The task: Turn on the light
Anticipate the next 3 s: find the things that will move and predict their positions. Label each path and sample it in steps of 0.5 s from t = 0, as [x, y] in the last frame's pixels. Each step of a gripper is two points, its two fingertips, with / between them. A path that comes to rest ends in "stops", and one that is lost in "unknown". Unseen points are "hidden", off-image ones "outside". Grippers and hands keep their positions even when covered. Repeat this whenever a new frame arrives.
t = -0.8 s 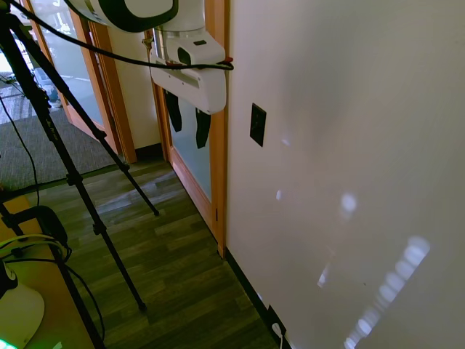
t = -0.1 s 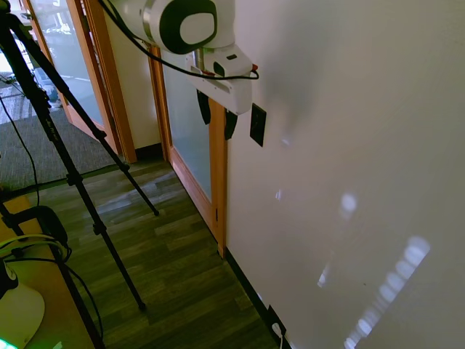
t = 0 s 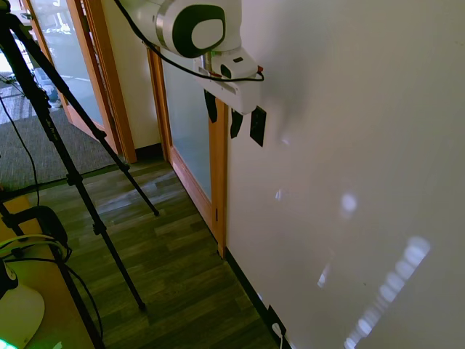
robot gripper: [214, 122]/[233, 137] [232, 128]/[246, 145] [238, 128]/[250, 143] [244, 128]/[254, 141] [248, 128]/[255, 137] [252, 127]/[255, 132] [254, 122]/[256, 125]

